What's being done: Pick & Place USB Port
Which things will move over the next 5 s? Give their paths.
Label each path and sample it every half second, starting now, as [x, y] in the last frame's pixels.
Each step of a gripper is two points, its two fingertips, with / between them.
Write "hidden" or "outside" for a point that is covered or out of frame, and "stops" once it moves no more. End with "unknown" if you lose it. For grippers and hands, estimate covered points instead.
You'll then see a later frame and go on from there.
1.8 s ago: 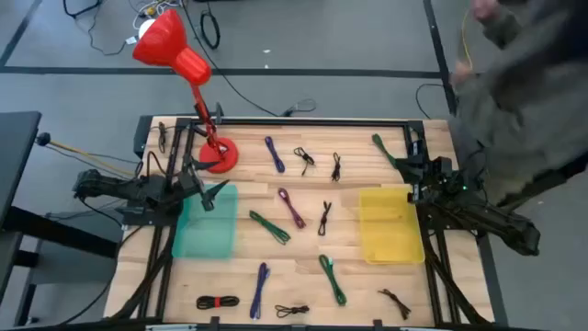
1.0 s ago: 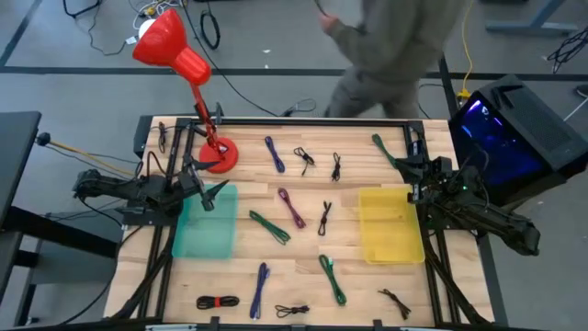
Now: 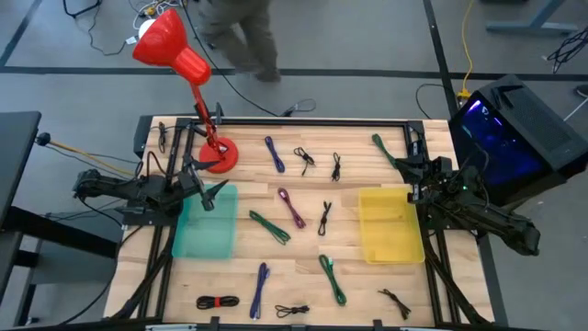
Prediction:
robot's left gripper: [222, 162]/[229, 180] [221, 161]/[229, 178] [221, 161]/[229, 178] [220, 160]/[229, 178] [224, 169]/[229, 188] [225, 171]/[228, 190] [226, 175]/[227, 195] [225, 176]/[224, 195] [225, 176]/[224, 195] [225, 177]/[224, 195] [226, 182]/[222, 201]
robot's right gripper: [394, 162]/[394, 160] [399, 162]/[398, 160] [402, 141]/[402, 139] [354, 134]/[355, 132] [357, 134]/[359, 133] [384, 146]/[385, 145] [382, 154]/[388, 150] [382, 156]/[390, 151] stops

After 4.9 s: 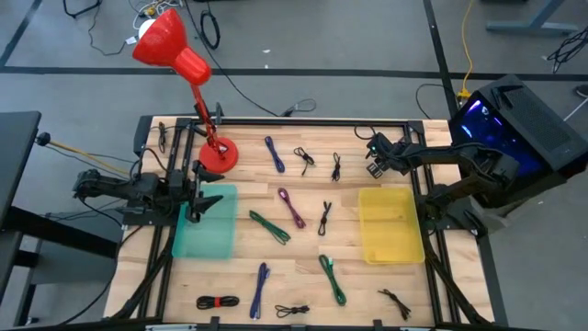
green coiled cable: hidden hidden hidden [349, 151] [307, 166] [293, 168] [288, 169] [284, 170] [279, 172] hidden [205, 221]
robot's left gripper: [225, 178]/[223, 197] [226, 187]/[220, 206] [225, 173]/[224, 190] [224, 166]/[228, 182] [224, 167]/[226, 182] [245, 162]/[249, 182] [292, 161]/[294, 183] [301, 174]/[301, 176] [289, 171]/[290, 172] [232, 185]/[233, 186] [211, 216]/[212, 216]
robot's right gripper: [382, 159]/[389, 154] [382, 159]/[389, 154] [384, 158]/[385, 158] [356, 145]/[356, 144] [316, 173]/[316, 173] [300, 173]/[300, 173] [297, 180]/[297, 180] [299, 174]/[299, 173] [309, 155]/[311, 152] [332, 144]/[334, 140] [330, 147]/[332, 143]

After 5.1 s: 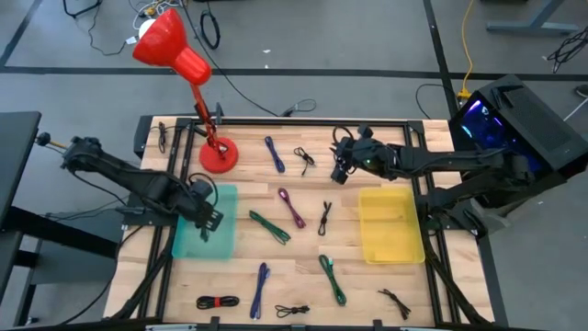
blue coiled cable: [275, 154] [275, 154] [275, 154] [275, 154] [275, 154] [275, 154] [275, 154] hidden hidden [265, 160] [237, 178]
robot's left gripper: [210, 217]/[211, 218] [205, 216]/[209, 218] [209, 198]/[218, 206] [242, 168]/[247, 178] [259, 157]/[258, 168] [275, 153]/[270, 162] [279, 154]/[274, 163] [278, 156]/[274, 164] [275, 160]/[275, 161] [273, 164]/[273, 164] [257, 180]/[257, 180]
robot's right gripper: [330, 149]/[332, 145] [329, 153]/[331, 150] [327, 154]/[329, 151] [324, 157]/[326, 153] [316, 160]/[318, 156] [313, 163]/[315, 160] [313, 165]/[314, 162] [310, 167]/[312, 163] [310, 167]/[311, 164] [315, 157]/[317, 154] [325, 157]/[327, 154]

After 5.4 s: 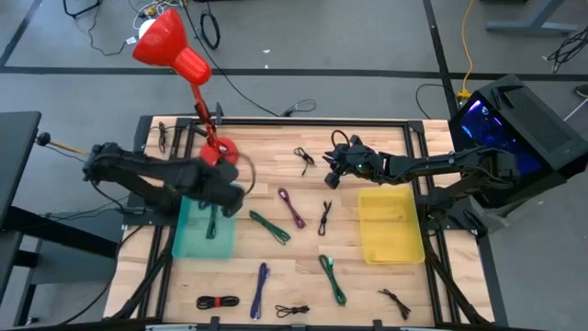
blue coiled cable: [214, 191] hidden [208, 221] stops
purple coiled cable: [291, 208] [291, 208] [291, 208] [291, 208] [291, 208] [291, 208] [291, 208] [291, 208] [277, 201] [260, 193] [242, 185]
robot's left gripper: [225, 186]/[225, 187] [207, 215]/[208, 215] [199, 220]/[204, 221] [225, 205]/[230, 212] [264, 200]/[264, 209] [286, 204]/[283, 211] [291, 202]/[287, 208] [292, 202]/[289, 208] [291, 202]/[290, 203] [281, 196]/[281, 197] [244, 188]/[244, 189]
robot's right gripper: [322, 157]/[324, 154] [320, 158]/[322, 155] [319, 159]/[321, 156] stops

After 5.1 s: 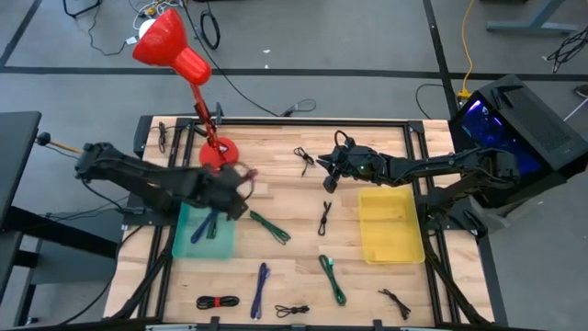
purple coiled cable: [239, 184] [211, 202] [211, 208] [214, 216] stops
black cable with loose end: [304, 159] [304, 159] [304, 159] [304, 159] [304, 159] [304, 159] [304, 159] [308, 161] [325, 173] [342, 185] [362, 200]
robot's left gripper: [235, 187]/[236, 188] [210, 207]/[211, 208] [210, 216]/[211, 216] [210, 208]/[216, 211] [222, 180]/[229, 185] [229, 171]/[235, 176] stops
robot's right gripper: [316, 160]/[318, 157] [317, 159]/[319, 156] [317, 160]/[319, 156] [318, 158]/[320, 155] [316, 147]/[319, 142] [301, 155]/[307, 146] [304, 159]/[311, 150] [305, 163]/[309, 158] [303, 156]/[304, 155] [324, 171]/[324, 170] [372, 203]/[373, 202]

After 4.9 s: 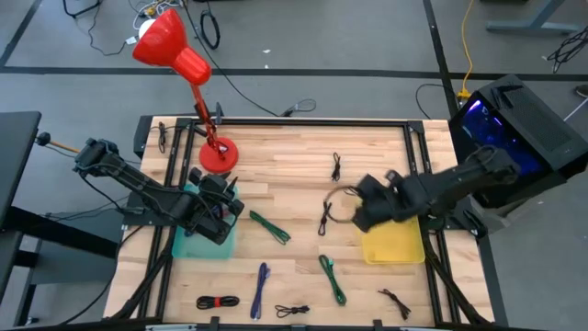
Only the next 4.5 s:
black cable with loose end: [356, 195] [383, 222] hidden [394, 232] stops
small black bundled cable: [336, 166] [336, 166] [336, 166] [336, 166] [336, 166] [336, 166] [336, 166] [336, 166] [337, 165] [335, 149]
robot's right gripper: [364, 198]/[365, 197] [399, 226]/[401, 226] [393, 225]/[405, 220] [380, 195]/[391, 189] [347, 173]/[356, 165] [339, 170]/[348, 164] [337, 167]/[347, 162] [333, 171]/[343, 166] [336, 169]/[337, 168] [333, 153]/[333, 152]

